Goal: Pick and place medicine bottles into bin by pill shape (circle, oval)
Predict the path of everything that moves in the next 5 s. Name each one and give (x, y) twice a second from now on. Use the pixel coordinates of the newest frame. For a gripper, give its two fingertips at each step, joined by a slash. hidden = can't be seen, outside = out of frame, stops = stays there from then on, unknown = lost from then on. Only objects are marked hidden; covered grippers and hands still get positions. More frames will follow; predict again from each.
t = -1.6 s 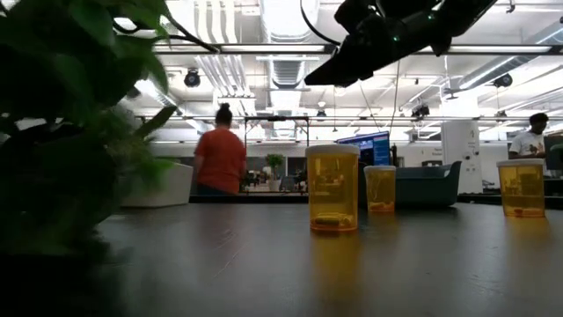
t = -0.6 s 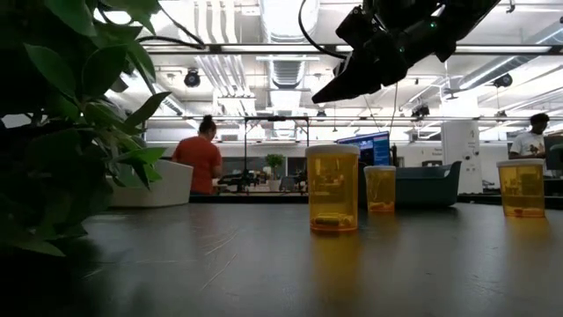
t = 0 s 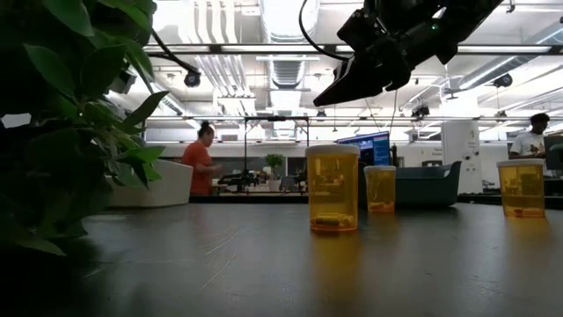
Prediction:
potted plant in black pot: (60, 132) (106, 106) (153, 80) (232, 67) (261, 82) (280, 97) (271, 104) (259, 104) (262, 107) stops
left gripper: outside outside (141, 95)/(130, 100) (206, 89)/(199, 94) (223, 111)/(217, 118) (231, 135)/(225, 143) (230, 146)/(223, 155) (219, 130)/(204, 148) (150, 67)/(132, 88) (81, 4)/(60, 29) outside
right gripper: (313, 102)/(317, 106) (313, 103)/(317, 106) (313, 103)/(317, 106) (329, 119)/(333, 123) (348, 112)/(352, 116) (361, 100)/(364, 104) (361, 101)/(364, 104) (360, 101)/(364, 104) (358, 97)/(361, 100) (355, 93)/(359, 97) (355, 92)/(358, 97)

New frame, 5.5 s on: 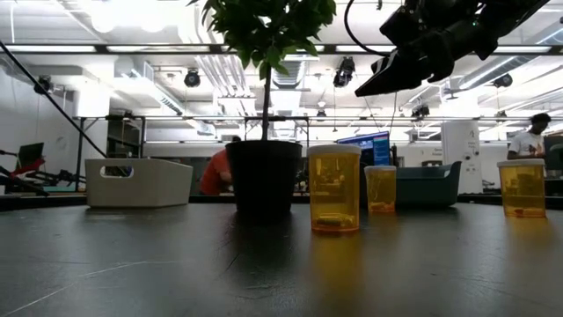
clear bluish pill bottle: hidden hidden hidden hidden hidden hidden hidden (158, 90) (225, 60) (239, 54) (249, 46)
left gripper: outside outside outside outside outside outside outside (164, 67)/(141, 70) (225, 38)/(209, 46) (232, 33)/(222, 42) (240, 23)/(230, 33)
right gripper: (355, 92)/(358, 97) (355, 92)/(358, 97) (355, 92)/(358, 97) (355, 92)/(358, 97) (355, 92)/(358, 97) (355, 92)/(358, 97) (355, 92)/(358, 96) (358, 86)/(362, 91) (347, 33)/(351, 40) (287, 38)/(289, 48) (255, 52)/(248, 69)

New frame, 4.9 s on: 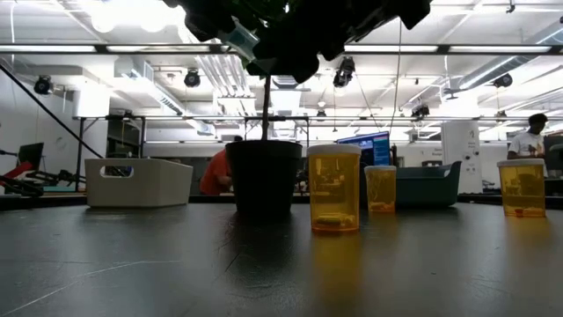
clear bluish pill bottle: (248, 46) (251, 46) (323, 79) (395, 112) (418, 143) (423, 166) hidden hidden hidden hidden hidden
left gripper: (240, 24)/(230, 33) (241, 21)/(230, 33) (229, 13)/(218, 23) (218, 4)/(206, 14) outside (199, 0)/(187, 5) (205, 2)/(194, 10) (230, 9)/(218, 19) outside (373, 83)/(351, 97) (357, 107)/(336, 116)
right gripper: (254, 51)/(247, 70) (256, 55)/(253, 68) (330, 87)/(333, 93) (404, 119)/(412, 119) (420, 152)/(433, 149) (422, 171)/(437, 167) (412, 148)/(429, 147) (399, 78)/(407, 86) (412, 25)/(416, 29) (418, 17)/(420, 23) (419, 13)/(421, 20)

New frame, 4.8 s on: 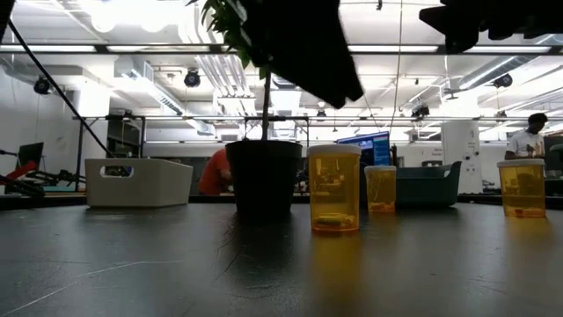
amber pill bottle with white cap: (334, 188) (334, 188) (334, 188) (334, 188) (304, 166) (216, 106) (142, 82) (134, 118) (149, 138) (154, 156) (157, 170)
left gripper: (360, 98)/(340, 107) (352, 120)/(328, 128) (355, 151)/(320, 153) (351, 169)/(327, 167) (313, 147)/(296, 145) (222, 93)/(212, 87) (145, 73)/(145, 67) (142, 111)/(124, 109) (160, 134)/(136, 130) (168, 151)/(145, 146) (175, 165)/(151, 159)

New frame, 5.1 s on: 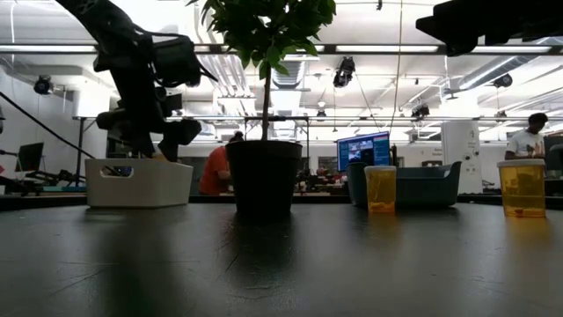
amber pill bottle with white cap: (523, 188) (523, 188) (523, 188) (523, 188) (523, 188) (523, 188) (523, 188) (509, 182) (477, 166) (444, 150) (382, 132)
left gripper: (176, 165)/(150, 159) (179, 166)/(154, 160) (180, 162)/(157, 158) (191, 113)/(171, 119) (195, 71)/(181, 88) (194, 59)/(183, 79) (194, 56)/(183, 77) (189, 52)/(182, 75) (180, 47)/(179, 75) (170, 43)/(175, 75) (174, 39)/(182, 75)
right gripper: (414, 22)/(418, 28) (414, 22)/(418, 28) (414, 18)/(417, 25) (415, 35)/(415, 48) (444, 73)/(438, 83) (501, 123)/(492, 113) (529, 147)/(517, 142) (511, 157)/(504, 152) (477, 145)/(483, 142) (443, 134)/(462, 131) (382, 116)/(392, 123)

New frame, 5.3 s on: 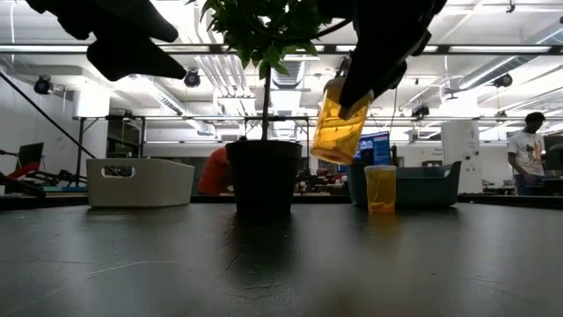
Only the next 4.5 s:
amber pill bottle with white cap: (341, 121) (357, 132) (309, 122) (268, 94) (231, 63) (216, 55) (218, 58) (218, 59) (221, 33) (222, 2)
left gripper: (178, 37)/(187, 76) (182, 41)/(190, 77) (182, 48)/(188, 84) (156, 61)/(170, 100) (172, 76)/(189, 113) (205, 77)/(218, 108) (221, 70)/(231, 97) (227, 67)/(237, 92) (230, 36)/(227, 64) (220, 0)/(215, 19)
right gripper: (343, 106)/(345, 118) (356, 127)/(358, 109) (314, 113)/(316, 100) (275, 81)/(284, 82) (236, 46)/(252, 57) (220, 37)/(239, 49) (221, 41)/(240, 51) (222, 42)/(241, 52) (242, 18)/(256, 30) outside

